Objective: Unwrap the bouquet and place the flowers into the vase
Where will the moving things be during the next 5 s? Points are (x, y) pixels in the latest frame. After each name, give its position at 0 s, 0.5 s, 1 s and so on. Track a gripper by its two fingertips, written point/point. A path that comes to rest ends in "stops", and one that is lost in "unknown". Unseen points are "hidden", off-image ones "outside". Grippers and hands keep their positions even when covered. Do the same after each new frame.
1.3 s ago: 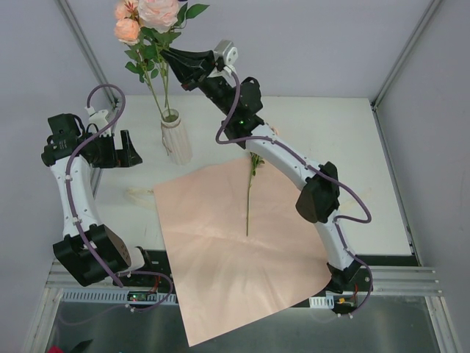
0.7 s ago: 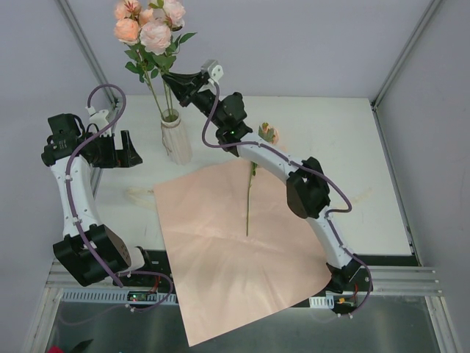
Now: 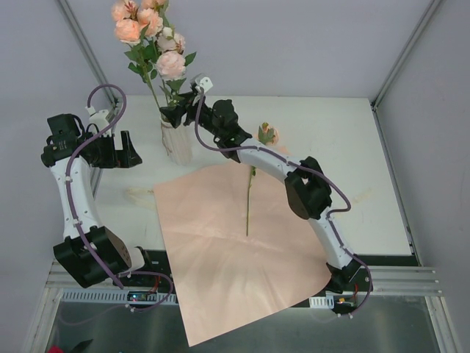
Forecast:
peach rose stem: (256, 175) (256, 175) (256, 175) (256, 175) (258, 174) (238, 129) (193, 55) (172, 53) (169, 66) (170, 82) (175, 87)
robot's left gripper: (117, 159)/(141, 159) (116, 161)/(141, 161) (116, 162)/(140, 162) (115, 164)/(139, 163) (113, 167)/(137, 166) (109, 168)/(133, 166) stops
robot's right gripper: (161, 108)/(175, 96) (217, 119)/(239, 112) (247, 162)/(269, 159) (249, 164)/(267, 164) (255, 164)/(256, 164) (249, 130)/(249, 130) (174, 55)/(174, 55) (155, 55)/(155, 54) (159, 72)/(159, 71) (156, 111)/(166, 101) (178, 106)/(181, 103)

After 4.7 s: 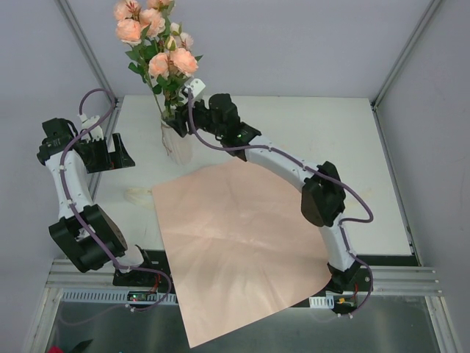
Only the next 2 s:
robot's right gripper: (167, 121)/(177, 111) (171, 93)/(173, 90) (167, 103)/(167, 103) (168, 122)/(183, 107) (215, 144)/(236, 128)

